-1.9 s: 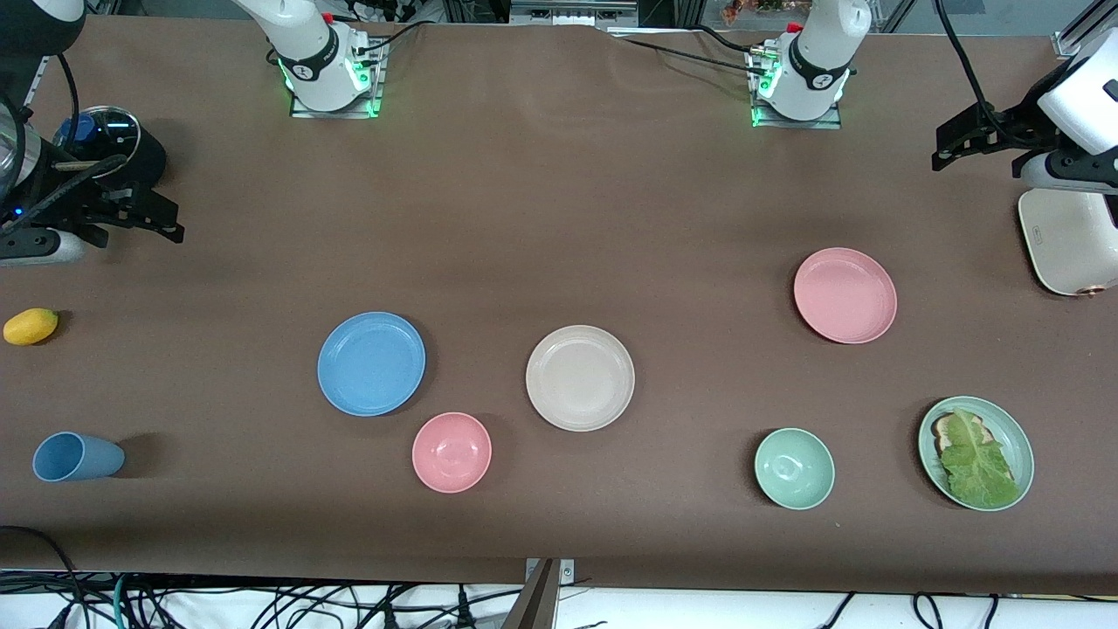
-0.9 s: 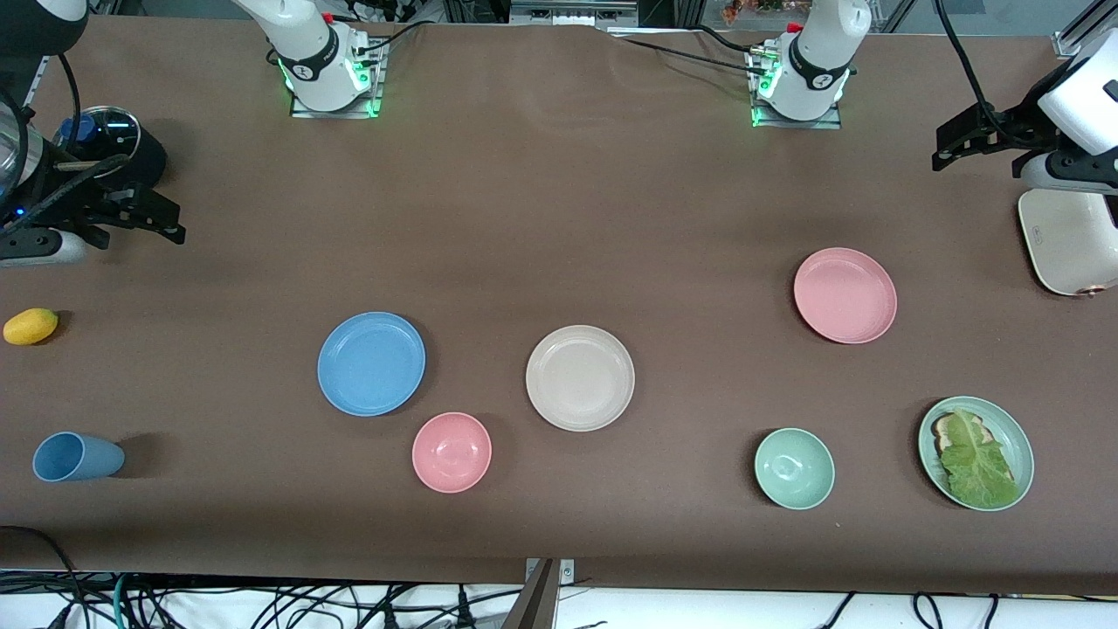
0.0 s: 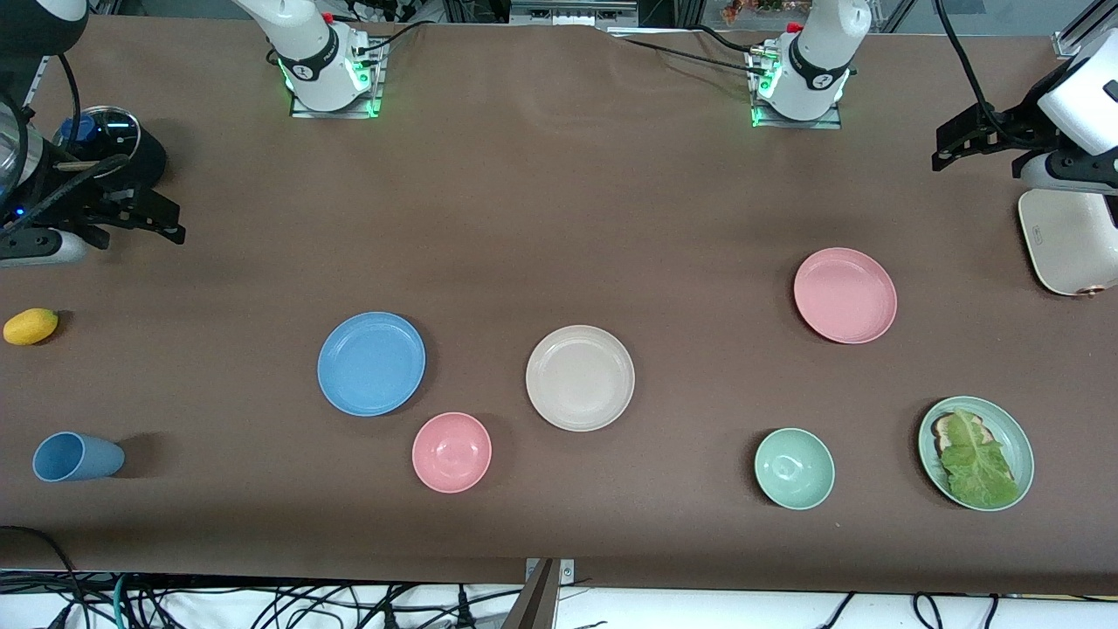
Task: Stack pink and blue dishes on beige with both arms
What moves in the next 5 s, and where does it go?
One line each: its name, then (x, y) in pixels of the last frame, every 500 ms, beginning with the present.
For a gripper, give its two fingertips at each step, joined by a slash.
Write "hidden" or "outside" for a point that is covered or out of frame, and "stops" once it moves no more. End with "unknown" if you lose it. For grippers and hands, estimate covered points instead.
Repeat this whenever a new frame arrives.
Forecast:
robot's left gripper: (936, 163)/(1012, 169) (926, 178)/(999, 184) (903, 222)/(971, 228) (883, 265)/(943, 269) (877, 298)/(929, 301) (895, 307)/(937, 319) (892, 301)/(927, 315) (883, 291)/(914, 303) (880, 285)/(911, 298) (874, 286)/(894, 295) (880, 290)/(882, 291)

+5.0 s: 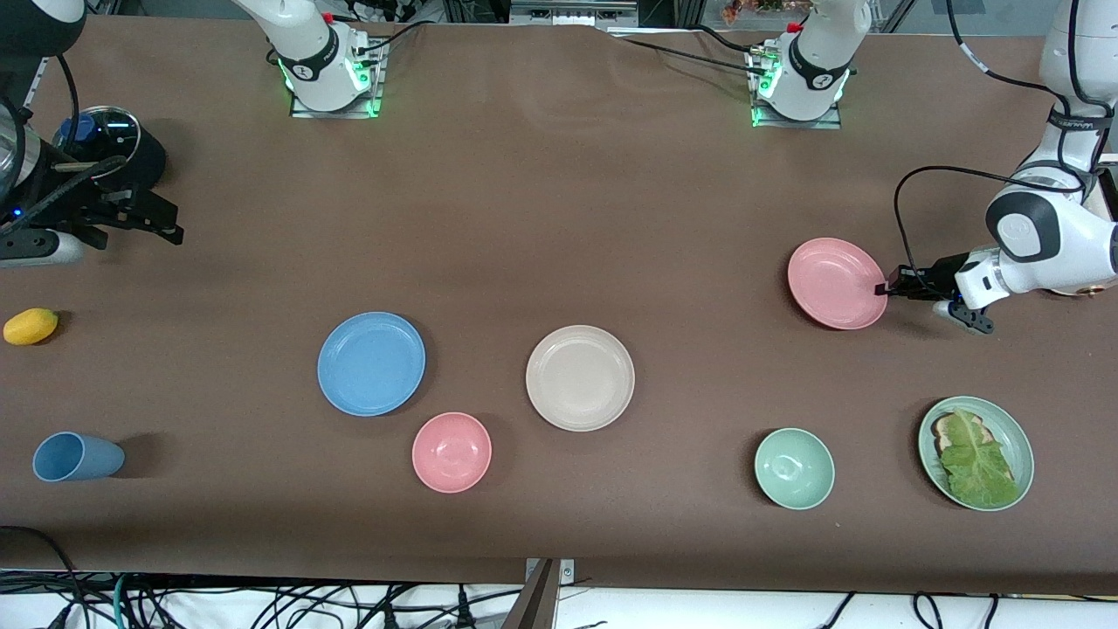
pink plate: (838, 283) (827, 299) (748, 324) (669, 346) (596, 361) (582, 371) stops
robot's left gripper: (881, 290)/(882, 291) (876, 308)/(877, 309) (796, 332)/(798, 333) (721, 351)/(724, 352) (646, 356)/(648, 356) (630, 364)/(632, 364) (629, 370)/(634, 370) (620, 375)/(641, 375) (631, 369)/(654, 369) (706, 349)/(733, 350) (784, 347)/(817, 348)
robot's right gripper: (108, 242)/(177, 238) (113, 242)/(182, 237) (112, 242)/(181, 237) (112, 242)/(180, 237) (104, 242)/(173, 239) (88, 242)/(156, 241) (88, 243)/(156, 242) (99, 251)/(165, 250) (134, 273)/(196, 271) (211, 329)/(265, 325) (259, 353)/(307, 350)

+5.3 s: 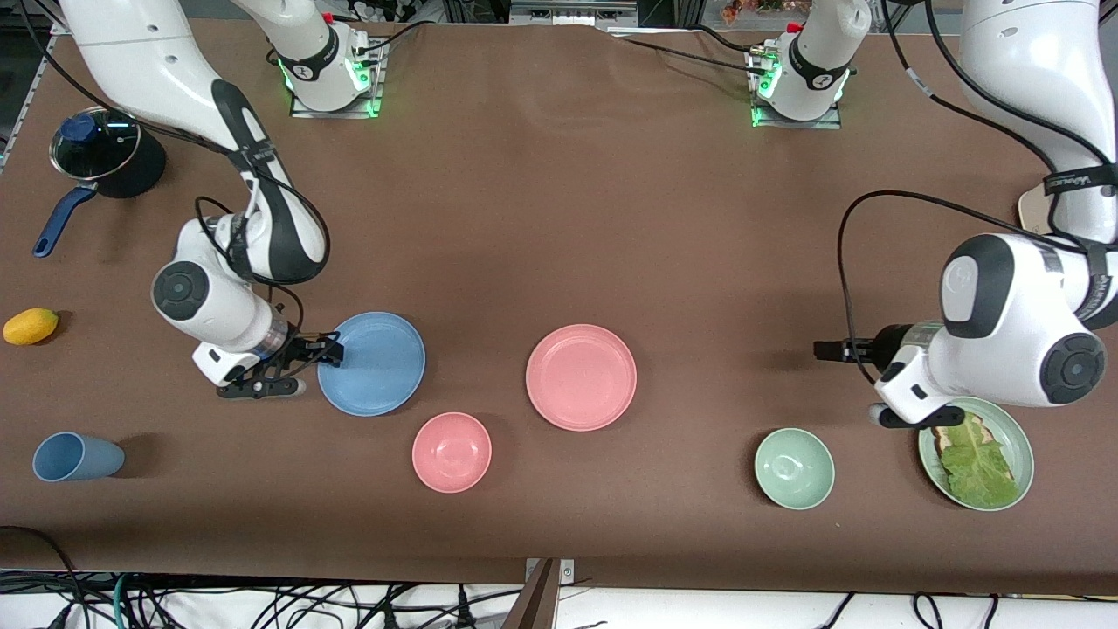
blue plate: (370, 363) (370, 363) (372, 366) (360, 363) (425, 358) (519, 367) (568, 375) (577, 381) stops
robot's left gripper: (816, 347)/(865, 346) (863, 344)/(919, 343) (916, 332)/(978, 329) (943, 294)/(1011, 293) (967, 286)/(1038, 285) (1002, 273)/(1078, 271) (1004, 192)/(1083, 193) (971, 164)/(1045, 166) (947, 157)/(1020, 162) (938, 174)/(1009, 178) (932, 189)/(1001, 192)
robot's right gripper: (286, 364)/(333, 362) (306, 371)/(334, 370) (319, 372)/(322, 372) (300, 363)/(302, 363) (350, 359)/(353, 359) (465, 364)/(468, 364) (513, 363)/(515, 364) (525, 371)/(527, 372) (525, 372)/(527, 373) (523, 362)/(525, 363) (489, 361)/(520, 370)

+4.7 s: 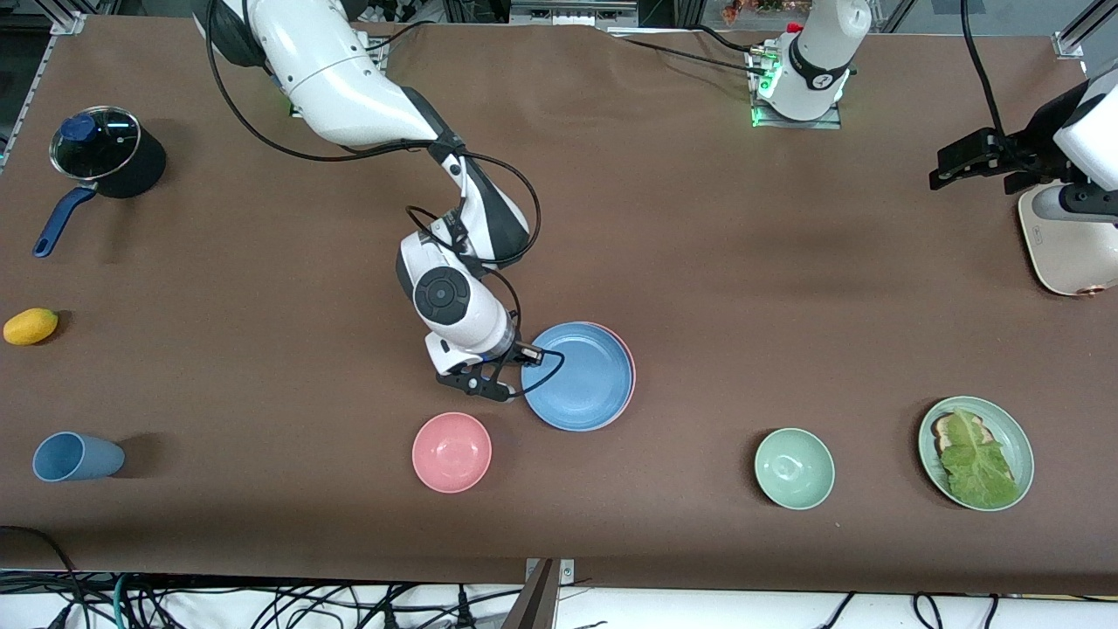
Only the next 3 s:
robot's right gripper: (512, 358)/(525, 362) (448, 368)/(494, 380) (324, 358)/(381, 362) (215, 283)/(277, 282) (154, 219)/(221, 214) (140, 214)/(208, 209) unknown

